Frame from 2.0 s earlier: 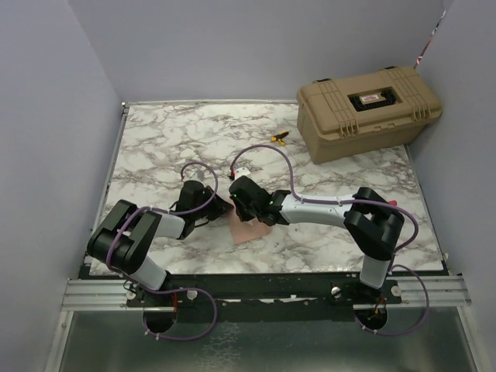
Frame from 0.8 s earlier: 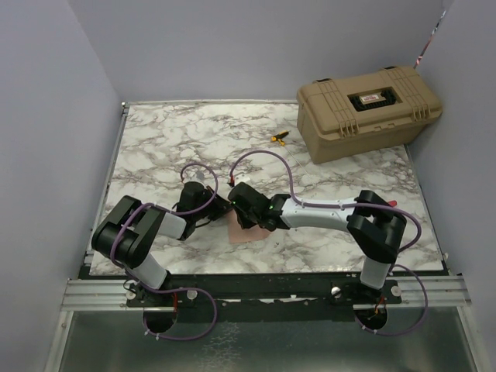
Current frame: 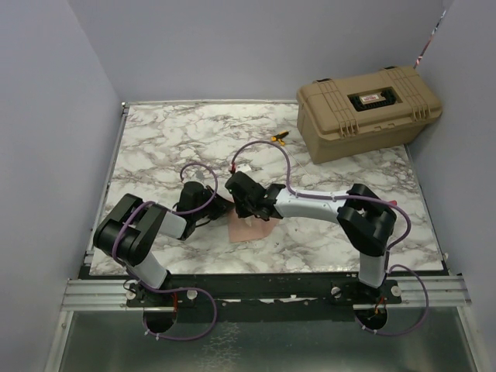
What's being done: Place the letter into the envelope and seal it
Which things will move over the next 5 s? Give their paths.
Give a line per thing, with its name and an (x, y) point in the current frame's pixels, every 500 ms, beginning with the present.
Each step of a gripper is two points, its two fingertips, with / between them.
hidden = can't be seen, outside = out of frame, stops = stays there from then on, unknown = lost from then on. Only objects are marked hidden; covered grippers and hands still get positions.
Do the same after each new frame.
robot's right gripper: (239, 210)/(242, 209) (240, 218)/(244, 217) (244, 207)/(248, 206) (242, 205)/(246, 204) (246, 217)/(250, 216) (246, 214)/(250, 213) (244, 206)/(248, 206) (246, 217)/(249, 216) (241, 209)/(245, 209) (244, 210)/(247, 209) (251, 221)/(254, 220)

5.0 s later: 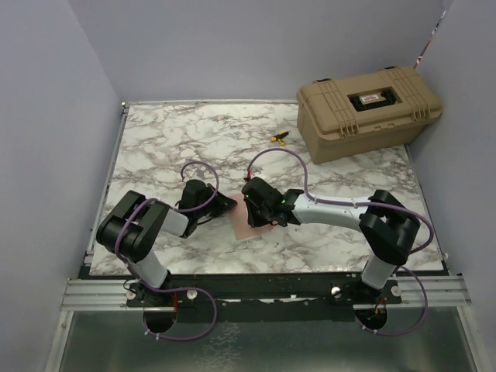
green and white glue stick: hidden (274, 191) (298, 191) (306, 192) (310, 190) (310, 188) hidden hidden hidden hidden hidden
robot's left gripper: (235, 202)/(235, 202) (231, 199)/(235, 196) (213, 196)/(228, 187) (208, 204)/(225, 195) (209, 206)/(226, 198) (219, 199)/(224, 197) (229, 209)/(231, 208) (235, 210)/(235, 210) stops
robot's right gripper: (251, 221)/(254, 220) (271, 188)/(274, 189) (296, 188)/(299, 190) (304, 191)/(306, 193) (307, 184)/(314, 192) (319, 182)/(322, 184) (295, 198)/(296, 198) (285, 208)/(286, 208) (273, 207)/(274, 208) (263, 209)/(263, 209) (257, 212)/(258, 211)

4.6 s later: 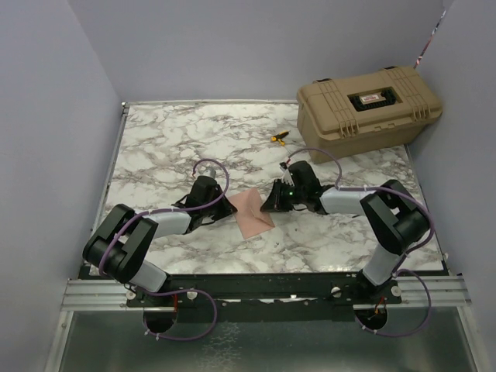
robot's left gripper: (237, 209)/(237, 209) (237, 209)/(237, 209) (246, 200)/(246, 200) (248, 212)/(248, 212) (245, 212)/(245, 212) (241, 211)/(241, 211) stops
robot's right gripper: (261, 209)/(262, 209) (257, 212)/(259, 211) (258, 211)/(259, 211) (258, 211)/(260, 211) (258, 211)/(260, 211) (258, 210)/(261, 210) (254, 206)/(257, 205) (246, 209)/(251, 206) (250, 217)/(254, 214) (246, 218)/(252, 214) (243, 214)/(252, 209)

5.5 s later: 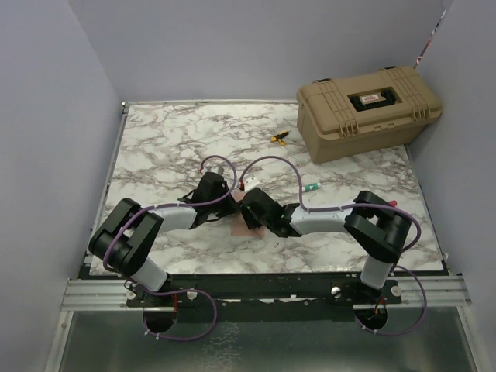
robot's left gripper: (240, 209)/(240, 209) (240, 208)/(240, 208) (238, 209)/(240, 208) (243, 202)/(243, 202) (243, 211)/(243, 211) (242, 211)/(242, 211) (242, 212)/(242, 212) (242, 211)/(242, 211) (252, 193)/(252, 193) (251, 201)/(251, 201) (252, 202)/(252, 202)
robot's right gripper: (246, 219)/(256, 212) (250, 223)/(254, 220) (266, 231)/(268, 230) (262, 207)/(264, 207) (251, 203)/(254, 202) (245, 209)/(247, 209) (249, 202)/(249, 202) (254, 192)/(254, 192) (255, 199)/(256, 199) (246, 214)/(246, 214) (248, 217)/(249, 217)

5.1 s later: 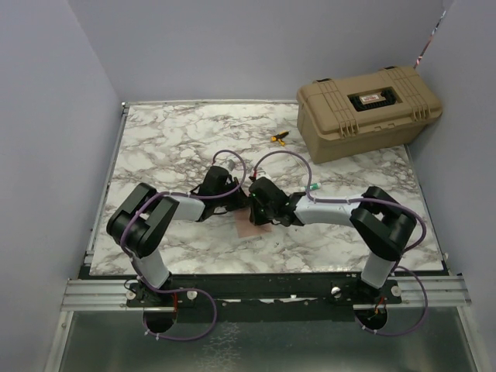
green and white glue stick: (311, 188) (311, 188) hidden (311, 188) (311, 189) (310, 187) (298, 171) (284, 161) (279, 162) (278, 167) (277, 170)
robot's left gripper: (252, 202)/(252, 202) (249, 200)/(249, 200) (209, 175)/(232, 170) (197, 181)/(222, 176) (198, 185)/(222, 181) (210, 185)/(233, 182) (242, 176)/(261, 175) (271, 164)/(283, 163) (284, 169)/(286, 169) (280, 176)/(282, 177) (280, 178)/(281, 180)
robot's right gripper: (251, 220)/(251, 220) (265, 220)/(267, 219) (287, 185)/(304, 190) (308, 185)/(322, 194) (309, 183)/(321, 191) (313, 187)/(316, 189) (299, 164)/(301, 166) (279, 154)/(280, 154) (277, 159)/(278, 159) (276, 154)/(287, 155) (273, 162)/(281, 162)

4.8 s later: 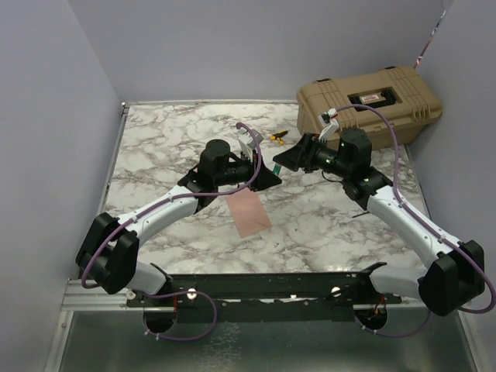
green and white glue stick: (277, 170) (277, 171) (277, 173) (279, 183) (272, 171) (269, 165) (269, 166) (273, 174) (273, 172) (271, 164) (270, 161)
robot's left gripper: (280, 178)/(281, 180) (280, 180)/(282, 182) (281, 178)/(285, 182) (283, 185)/(284, 186) (279, 176)/(281, 177) (275, 168)/(277, 169) (276, 168)/(278, 169) (280, 178)/(281, 179) (282, 184)/(282, 186) (277, 166)/(279, 167) (278, 165)/(279, 167)
robot's right gripper: (274, 158)/(283, 158) (275, 164)/(278, 163) (274, 167)/(274, 166) (274, 175)/(274, 175) (273, 163)/(280, 158) (269, 154)/(278, 156) (266, 158)/(270, 158) (272, 168)/(272, 168) (275, 176)/(275, 168) (271, 145)/(279, 146) (265, 148)/(271, 149)

